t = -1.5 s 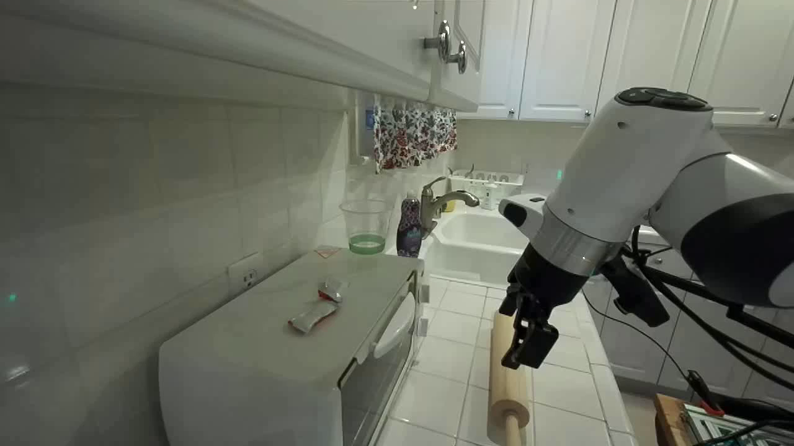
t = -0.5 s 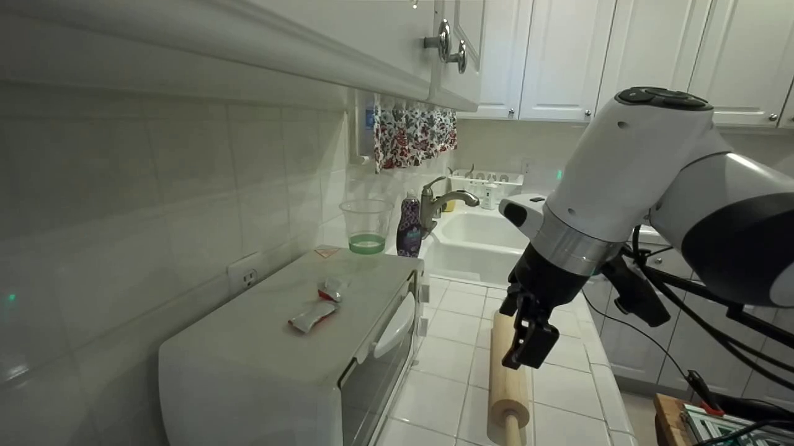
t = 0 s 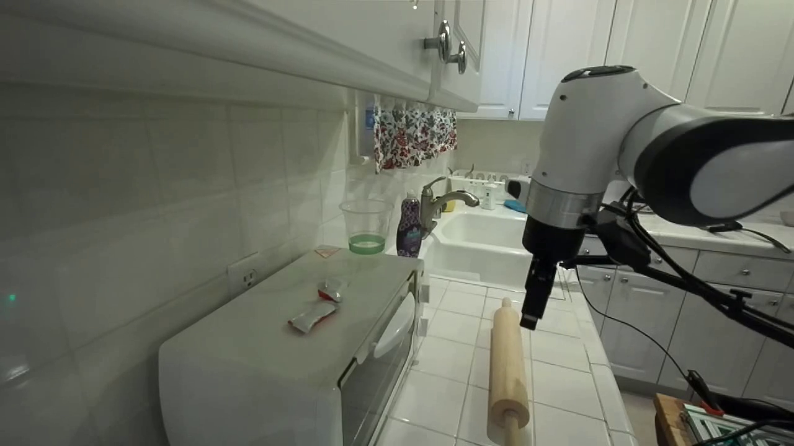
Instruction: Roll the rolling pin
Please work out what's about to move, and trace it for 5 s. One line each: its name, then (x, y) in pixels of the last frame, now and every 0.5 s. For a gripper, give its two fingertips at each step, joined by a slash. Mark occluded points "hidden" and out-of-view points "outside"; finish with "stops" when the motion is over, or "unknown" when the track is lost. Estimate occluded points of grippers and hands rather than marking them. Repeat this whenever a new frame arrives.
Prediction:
wooden rolling pin: (509, 365) (509, 365) (509, 365) (509, 365) (509, 365) (509, 365) (509, 365) (509, 365) (509, 365) (514, 367) (530, 370)
gripper: (534, 290)/(526, 323) (543, 263)/(519, 278) (545, 268)/(513, 275) (537, 267)/(506, 273) (542, 279)/(508, 281) (547, 288)/(512, 286) (533, 298)/(498, 294) (523, 301)/(488, 297) (520, 311)/(495, 308) (514, 314)/(503, 312) (520, 313)/(509, 312)

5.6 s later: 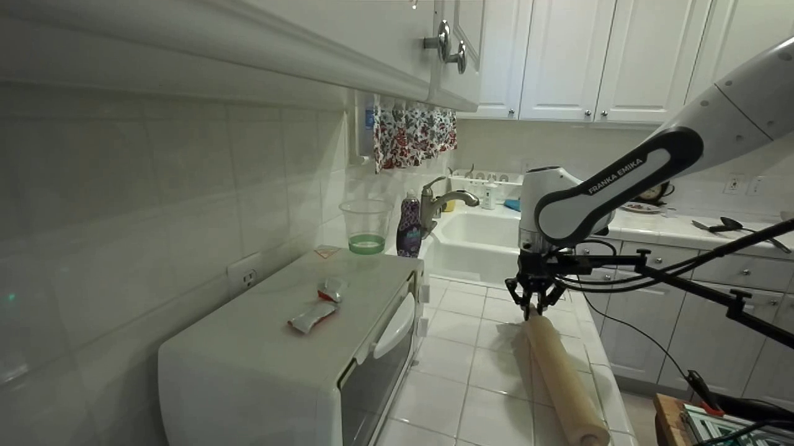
wooden rolling pin: (561, 375) (571, 380) (581, 385) (551, 381) (509, 371) (477, 365) (476, 363) (491, 364) (526, 366) (559, 369) (579, 370)
gripper: (540, 319)/(529, 319) (563, 326)/(552, 326) (555, 325)/(544, 325) (531, 322)/(520, 322) (502, 316)/(491, 316) (477, 311)/(467, 310) (468, 310)/(458, 309) (483, 311)/(473, 311) (510, 313)/(499, 313) (537, 312)/(527, 312) (551, 314)/(541, 314)

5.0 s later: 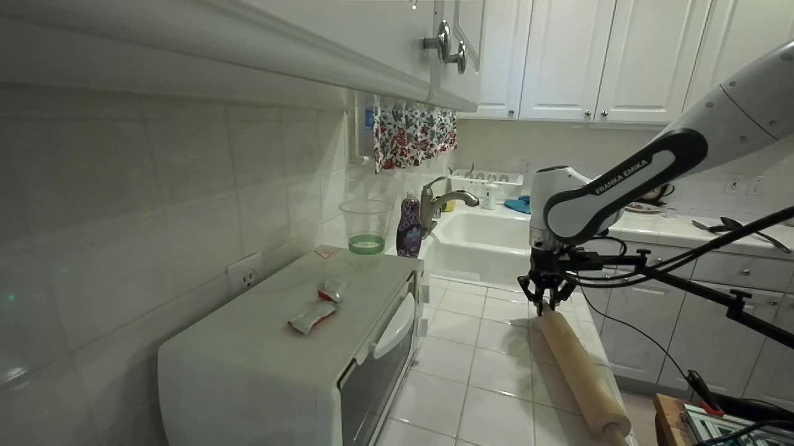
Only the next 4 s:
wooden rolling pin: (579, 370) (569, 370) (540, 368) (504, 360) (476, 357) (472, 359) stops
gripper: (551, 314)/(541, 314) (540, 315)/(530, 315) (516, 312)/(506, 312) (490, 306)/(480, 305) (471, 302)/(461, 301) (473, 307)/(462, 306) (482, 299)/(452, 296) (505, 272)/(471, 272) (538, 243)/(509, 248)

